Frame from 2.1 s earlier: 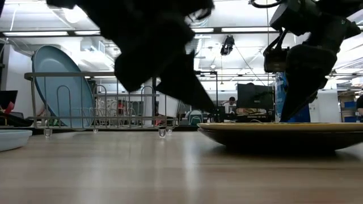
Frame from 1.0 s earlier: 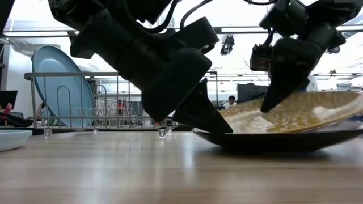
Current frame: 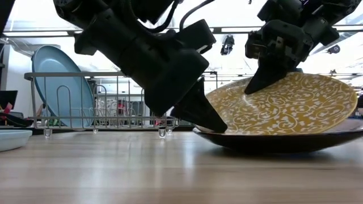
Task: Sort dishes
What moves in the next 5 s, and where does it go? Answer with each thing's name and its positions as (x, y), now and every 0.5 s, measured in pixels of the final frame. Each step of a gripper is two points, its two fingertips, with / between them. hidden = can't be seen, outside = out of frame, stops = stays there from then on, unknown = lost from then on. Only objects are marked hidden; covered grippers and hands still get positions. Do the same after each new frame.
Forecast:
yellow patterned plate: (276, 107) (275, 99) (265, 87) (256, 73) (242, 52) (232, 33) (221, 20) (209, 30) (184, 17) (143, 10) (117, 32)
robot's left gripper: (225, 131)/(225, 131) (226, 99)/(226, 99) (225, 16)/(225, 16) outside (193, 10)/(202, 1) (196, 9)/outside (196, 10)/(198, 8) (187, 9)/(188, 9) outside outside (102, 6)/(103, 6)
robot's right gripper: (251, 104)/(251, 105) (250, 86)/(250, 87) (249, 60)/(249, 60) (247, 45)/(246, 45) (238, 18)/(238, 18) outside outside (219, 3)/(218, 6) (229, 4)/(230, 11) (238, 16)/(240, 23) (232, 32)/(234, 38)

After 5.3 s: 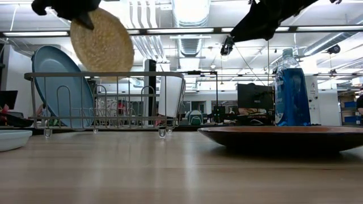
yellow patterned plate: (102, 44) (89, 60) (82, 69) (78, 78) (77, 85) (79, 91) (82, 95) (81, 97) (79, 97) stops
robot's left gripper: (92, 29)/(92, 29) (83, 43)/(83, 43) (78, 51)/(79, 51) (72, 61)/(74, 61) (72, 66)/(74, 67) (74, 71)/(78, 72) (75, 69)/(81, 71) (78, 59)/(86, 61) (95, 48)/(103, 48) (138, 1)/outside (143, 6)/(146, 1)
robot's right gripper: (230, 36)/(232, 41) (229, 36)/(231, 41) (229, 37)/(232, 42) (230, 39)/(232, 44) (229, 39)/(232, 45) (230, 40)/(233, 46) (230, 41)/(233, 47) (230, 41)/(233, 47) (235, 44)/(238, 49) (271, 69)/(267, 79) (283, 109)/(278, 114)

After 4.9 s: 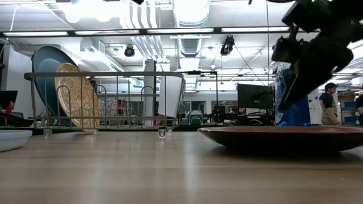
brown plate with white flower: (286, 139) (286, 140) (286, 140) (281, 137) (254, 115) (239, 93) (240, 85) (237, 79) (232, 82) (225, 82) (224, 65)
robot's left gripper: (143, 3)/outside (141, 38)/(142, 38) (143, 47)/(144, 49) (144, 60)/(147, 63) (158, 52)/(166, 50) (171, 23)/(177, 16) outside (179, 30)/(181, 20) (193, 64)/(198, 58) (198, 65)/(199, 64) (197, 43)/(198, 42)
robot's right gripper: (286, 107)/(279, 112) (282, 133)/(278, 136) (268, 143)/(265, 146) (258, 132)/(258, 132) (238, 86)/(238, 86) (239, 48)/(239, 48) (244, 35)/(244, 35) (242, 25)/(242, 25) (235, 29)/(235, 29) (229, 32)/(229, 32) (233, 15)/(234, 16)

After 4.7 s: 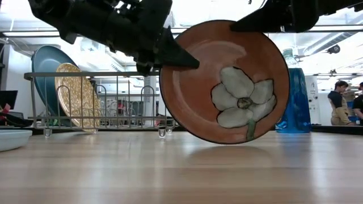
brown plate with white flower: (225, 82) (224, 53) (198, 32) (155, 14) (118, 18) (102, 33) (93, 50) (91, 62) (91, 71) (93, 78) (98, 85)
robot's left gripper: (198, 62)/(199, 61) (198, 30)/(199, 29) (179, 10)/(180, 9) outside outside (92, 13)/(93, 13) (91, 27)/(92, 28) (89, 39)/(90, 40) (90, 48)/(91, 48) (94, 54)/(95, 54) (99, 62)/(100, 62)
robot's right gripper: (230, 30)/(230, 30) (235, 5)/(236, 9) outside outside outside/(245, 6) (238, 9)/(243, 16) (237, 14)/(243, 21) (238, 15)/(243, 22) stops

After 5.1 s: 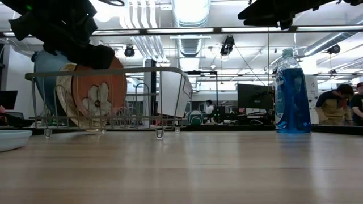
brown plate with white flower: (99, 87) (98, 95) (97, 97) (96, 97) (94, 97) stops
robot's left gripper: (99, 64)/(101, 64) (100, 68)/(102, 68) (98, 67)/(103, 68) (99, 60)/(108, 63) (105, 42)/(114, 46) (119, 13)/(128, 14) (119, 7)/(127, 8) (117, 12)/(124, 12) (136, 6)/(141, 1) outside (160, 6)/(164, 3)
robot's right gripper: (238, 18)/(243, 24) (238, 18)/(243, 24) (238, 19)/(243, 25) (238, 19)/(243, 26) (233, 19)/(236, 27) (190, 35)/(191, 40) (166, 76)/(167, 77) (170, 82)/(170, 82) (208, 87)/(208, 88) (278, 86)/(278, 86) (313, 91)/(313, 91)

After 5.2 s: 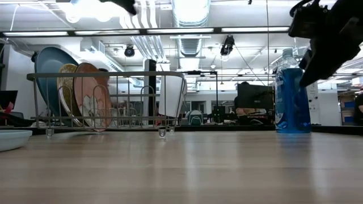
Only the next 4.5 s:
green bowl: hidden hidden hidden (362, 126) (360, 126) (355, 127) (354, 133) (354, 133) (353, 133) (349, 134)
beige bowl: hidden hidden hidden (362, 116) (360, 114) (355, 110) (354, 121) (354, 121) (353, 121) (349, 120)
robot's left gripper: (137, 14)/(136, 5) (122, 10)/outside (123, 10)/(120, 0) (124, 15)/(122, 8) (125, 18)/(124, 12) (126, 18)/(125, 12) (126, 18)/(125, 12) (127, 17)/(126, 11) stops
robot's right gripper: (300, 88)/(300, 88) (361, 95)/(358, 97) outside outside outside outside (354, 118)/(336, 118) (349, 119)/(334, 120) (353, 127)/(339, 127) (345, 127)/(344, 127)

